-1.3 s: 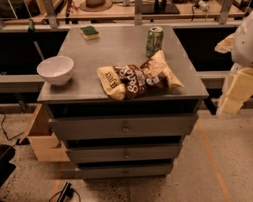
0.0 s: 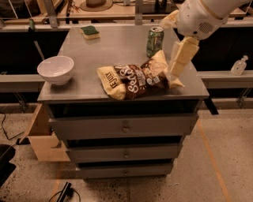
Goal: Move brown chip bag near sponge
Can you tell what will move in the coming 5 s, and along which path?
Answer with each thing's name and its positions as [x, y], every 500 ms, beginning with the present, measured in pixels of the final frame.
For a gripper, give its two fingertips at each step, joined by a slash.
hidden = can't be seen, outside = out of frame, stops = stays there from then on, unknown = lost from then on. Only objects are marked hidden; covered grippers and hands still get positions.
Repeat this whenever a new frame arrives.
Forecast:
brown chip bag: [139, 78] [139, 78] [139, 78] [139, 78] [139, 78] [139, 78] [139, 73] [144, 36] [148, 8] hidden hidden
robot gripper: [160, 25]/[170, 80] [145, 36]/[153, 84] [130, 47]/[136, 88] [124, 63]/[126, 86] [121, 71]/[122, 84] [121, 73]/[122, 81] [121, 66]/[122, 72] [125, 27]/[125, 33] [128, 0]/[128, 4] outside outside

